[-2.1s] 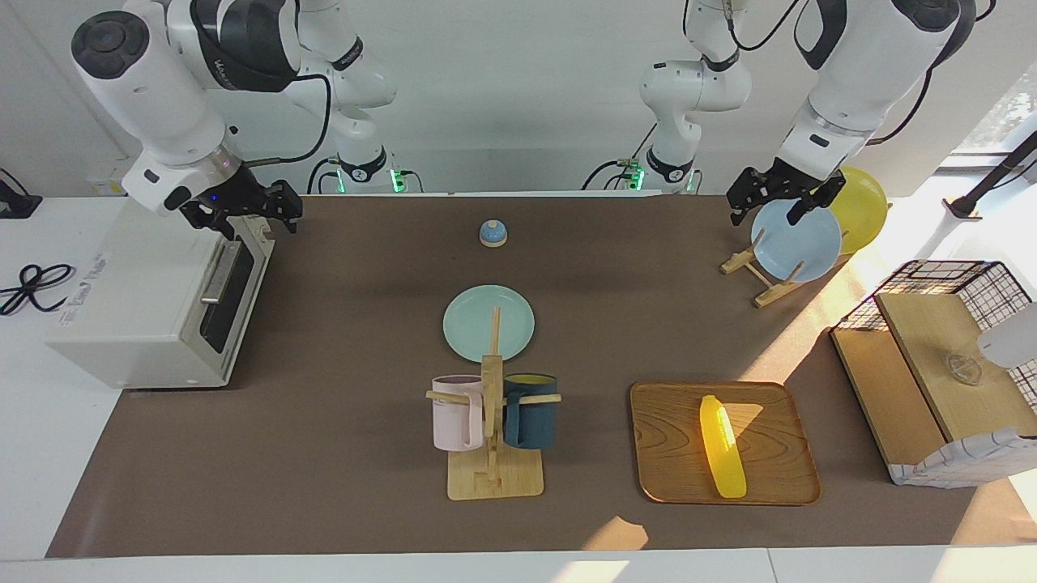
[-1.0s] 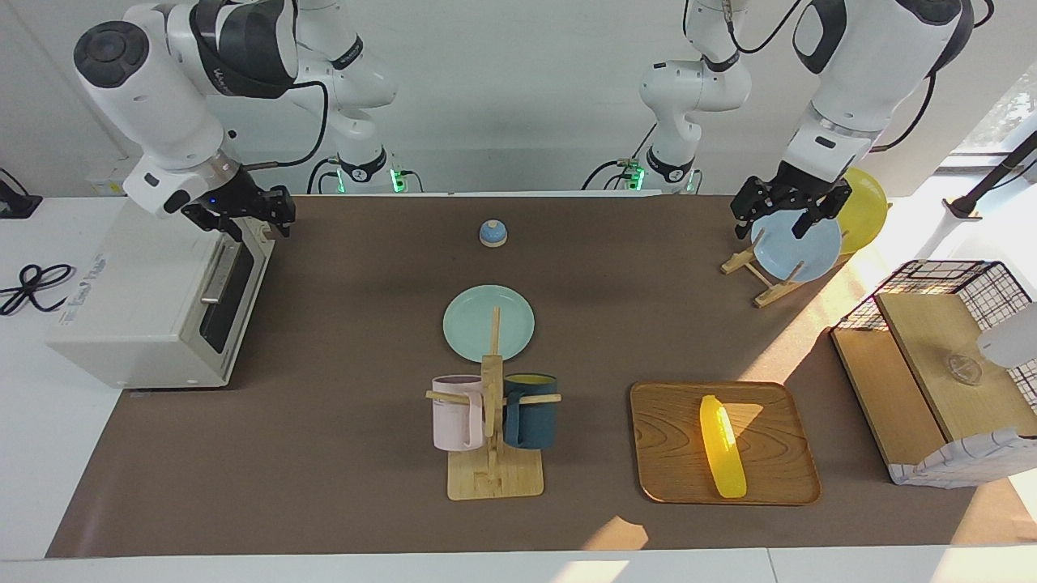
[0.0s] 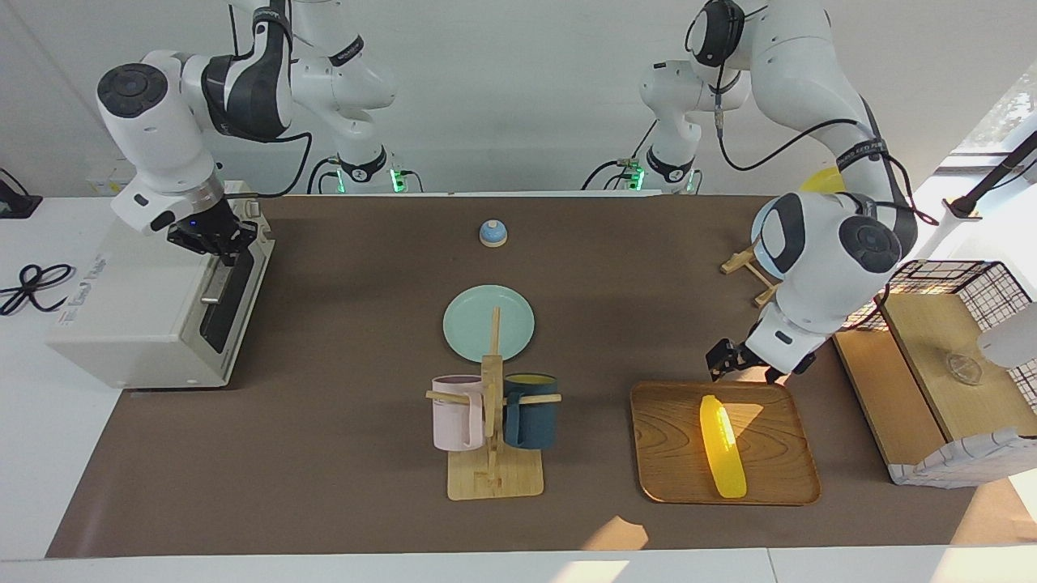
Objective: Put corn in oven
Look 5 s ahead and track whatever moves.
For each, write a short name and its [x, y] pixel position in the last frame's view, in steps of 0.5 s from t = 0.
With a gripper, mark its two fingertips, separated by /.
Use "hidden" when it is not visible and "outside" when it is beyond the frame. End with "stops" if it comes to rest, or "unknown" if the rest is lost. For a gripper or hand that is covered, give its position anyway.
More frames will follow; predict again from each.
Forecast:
yellow corn cob: [723, 445] [723, 445] [723, 445] [724, 447] [725, 441] [721, 403] [652, 341] [550, 308] [489, 323] stops
oven door with glass window: [233, 300] [233, 300] [233, 300] [246, 304] [269, 313] [281, 318] stops
robot's left gripper: [719, 381]/[769, 382] [711, 436]/[760, 438] [701, 445]/[749, 450] [705, 445]/[749, 452] [710, 444]/[739, 449] [706, 384]/[736, 386] [613, 306]/[641, 309] [514, 292]/[540, 295] [474, 321]/[499, 322] [472, 322]/[505, 325] [568, 303]/[615, 304]
robot's right gripper: [228, 263]/[228, 263] [223, 266]/[224, 266] [224, 266]/[224, 266] [273, 280]/[274, 280] [315, 308]/[316, 308] [327, 321]/[328, 321] [353, 324]/[354, 324] [348, 327]/[351, 327] [344, 332]/[353, 332] [344, 334]/[360, 334] [375, 330]/[399, 329]

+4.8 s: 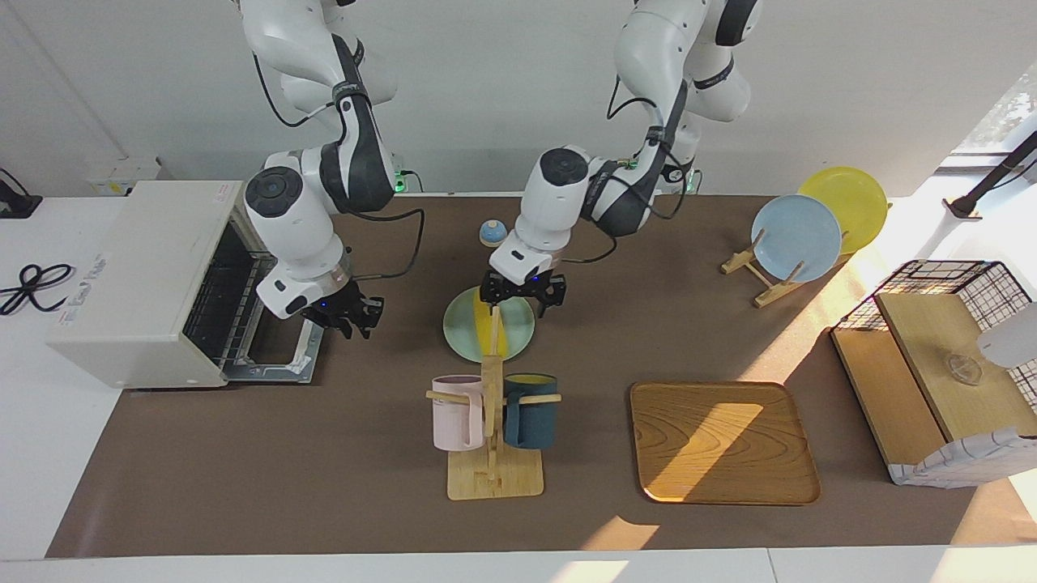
yellow corn cob: [489, 322] [489, 322] [489, 322] [488, 322] [463, 323] [403, 325] [321, 319] [249, 301] [220, 297] stops
light green plate: [488, 324] [488, 324] [488, 324] [486, 324] [464, 324] [410, 325] [330, 319] [256, 303] [228, 299] stops
robot's left gripper: [501, 314]/[545, 316] [654, 294]/[703, 295] [731, 251]/[784, 251] [722, 244]/[774, 244] [723, 234]/[777, 235] stops
robot's right gripper: [352, 335]/[369, 335] [443, 331]/[471, 331] [513, 334]/[534, 334] [518, 329]/[536, 329] [520, 322]/[522, 322] [461, 323]/[462, 323] [350, 318]/[352, 318] [290, 286]/[291, 287] [269, 294]/[271, 294] [260, 297]/[272, 297] [260, 299]/[273, 299]

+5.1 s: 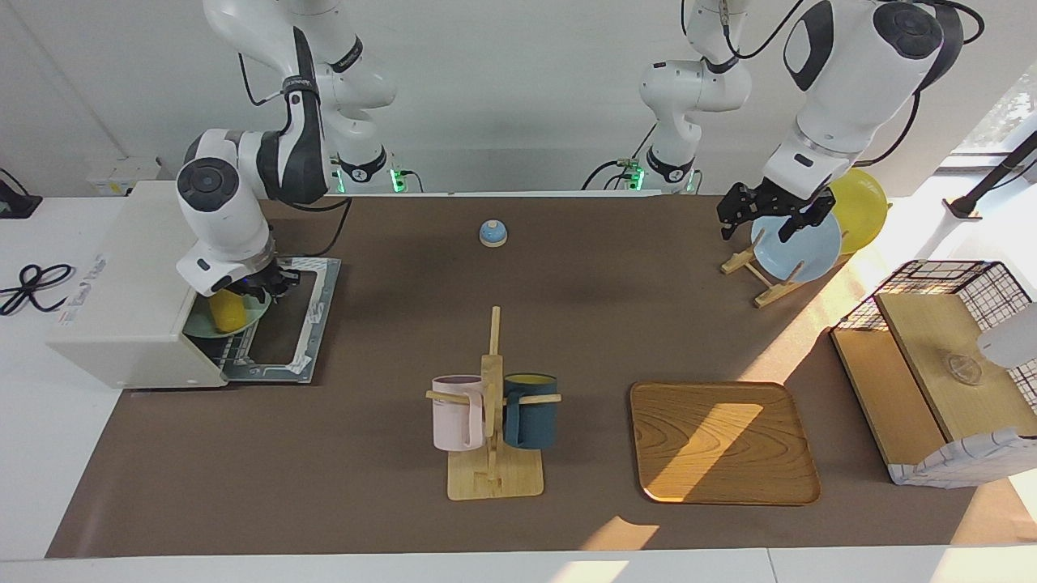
oven door with glass window: [282, 319] [282, 319] [282, 319] [281, 318] [275, 315] [238, 301] stops
robot's right gripper: [262, 299]/[275, 300] [321, 321]/[322, 321] [339, 329]/[339, 329] [335, 329]/[335, 329] [322, 322]/[323, 322] [235, 280]/[236, 280] [207, 277]/[239, 274] [204, 241]/[265, 234] [228, 235]/[287, 230] [239, 229]/[297, 224] [235, 223]/[294, 221]

